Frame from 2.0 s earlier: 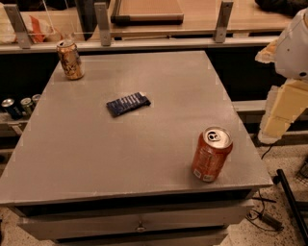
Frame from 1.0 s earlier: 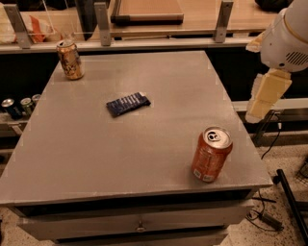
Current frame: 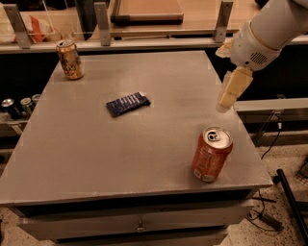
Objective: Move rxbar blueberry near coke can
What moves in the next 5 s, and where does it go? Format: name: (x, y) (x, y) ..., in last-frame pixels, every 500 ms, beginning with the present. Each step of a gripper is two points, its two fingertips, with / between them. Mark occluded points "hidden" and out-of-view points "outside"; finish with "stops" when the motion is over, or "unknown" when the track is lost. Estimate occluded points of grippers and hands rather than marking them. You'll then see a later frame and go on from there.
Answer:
robot gripper with yellow fingers: (217, 53)/(221, 110) (203, 54)/(204, 107) (198, 54)/(197, 106) (187, 57)/(187, 107) (174, 60)/(178, 110) (163, 63)/(171, 112) (155, 64)/(166, 113) (146, 67)/(153, 115) (140, 68)/(146, 115) (134, 70)/(142, 117) (129, 73)/(140, 118)

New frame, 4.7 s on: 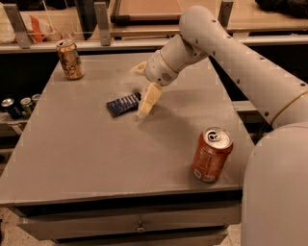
dark blue rxbar blueberry: (128, 104) (128, 104) (128, 104) (128, 106) (128, 104) (129, 101) (130, 98) (139, 97) (148, 96) (157, 96) (166, 99)
robot gripper with yellow fingers: (131, 72)/(141, 118) (129, 74)/(139, 117) (127, 78)/(137, 115) (128, 90)/(134, 112) (129, 92)/(134, 109) (130, 88)/(135, 106) (131, 85)/(136, 103) (140, 84)/(145, 102) (149, 83)/(153, 100) (159, 84)/(161, 100) (169, 86)/(171, 103)

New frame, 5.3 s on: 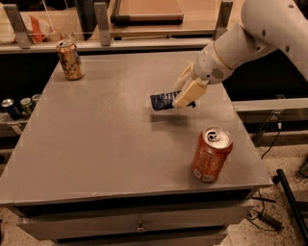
dark blue rxbar blueberry: (172, 100) (174, 104) (177, 107) (180, 115) (184, 120) (189, 123) (194, 123) (196, 123) (197, 123) (197, 124) (193, 127)
robot gripper with yellow fingers: (175, 88)/(177, 105) (177, 91)/(179, 108) (179, 93)/(181, 111) (182, 101)/(186, 120) (185, 107)/(191, 125) (189, 109)/(195, 128) (194, 109)/(201, 128) (195, 109)/(203, 127) (195, 109)/(204, 127) (195, 108)/(205, 126) (193, 106)/(203, 125)

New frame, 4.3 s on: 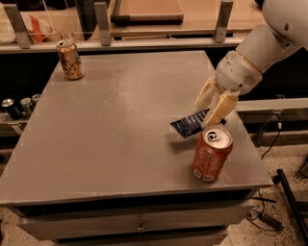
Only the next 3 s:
dark blue rxbar blueberry: (198, 123) (194, 126) (191, 129) stops
robot gripper with yellow fingers: (195, 109)/(205, 127) (193, 107)/(204, 125) (191, 105)/(203, 123) (188, 89)/(221, 130) (189, 87)/(228, 132) (193, 86)/(231, 132) (198, 85)/(235, 131)

